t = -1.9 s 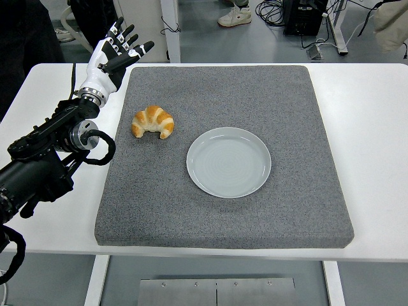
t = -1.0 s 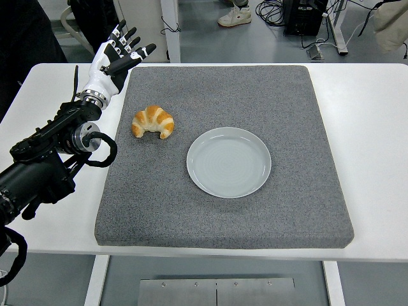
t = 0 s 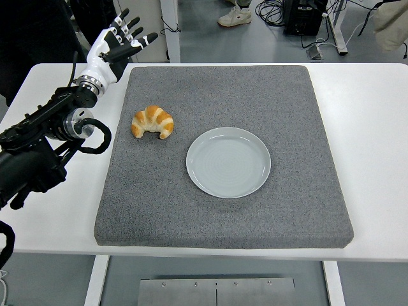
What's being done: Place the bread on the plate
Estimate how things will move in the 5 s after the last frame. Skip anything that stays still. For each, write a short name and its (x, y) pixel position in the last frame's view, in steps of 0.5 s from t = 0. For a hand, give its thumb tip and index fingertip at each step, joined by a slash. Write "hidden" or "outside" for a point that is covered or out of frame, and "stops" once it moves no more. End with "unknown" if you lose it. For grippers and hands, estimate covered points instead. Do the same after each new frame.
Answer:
croissant: (153, 122) (153, 122) (153, 122) (153, 122) (153, 122) (153, 121) (154, 121) (153, 119) (151, 106) (151, 67) (186, 19)
white and black robot hand: (157, 35)/(128, 10) (153, 35)/(127, 3) (146, 76)/(137, 27) (141, 109)/(155, 54) (150, 125)/(163, 72) (154, 131)/(166, 81) (158, 134)/(169, 85) (160, 133)/(170, 102) (158, 118)/(167, 97) (157, 79)/(166, 58) (190, 31)/(202, 16)

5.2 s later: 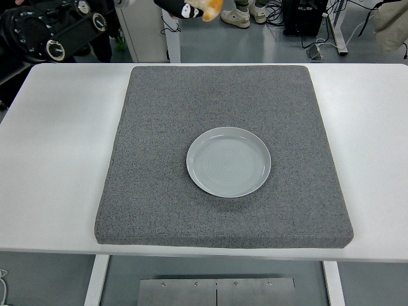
croissant: (199, 1) (247, 101) (239, 144) (230, 154) (227, 158) (225, 157) (226, 156) (229, 154) (230, 157) stops
white and black robot hand: (203, 13)/(215, 0) (249, 116)/(273, 96) (240, 156)/(261, 139) (232, 166)/(252, 149) (229, 170)/(248, 152) (228, 170)/(246, 151) (229, 169)/(248, 146) (231, 168)/(253, 129) (237, 163)/(257, 113) (241, 126)/(247, 69) (218, 70)/(205, 21)

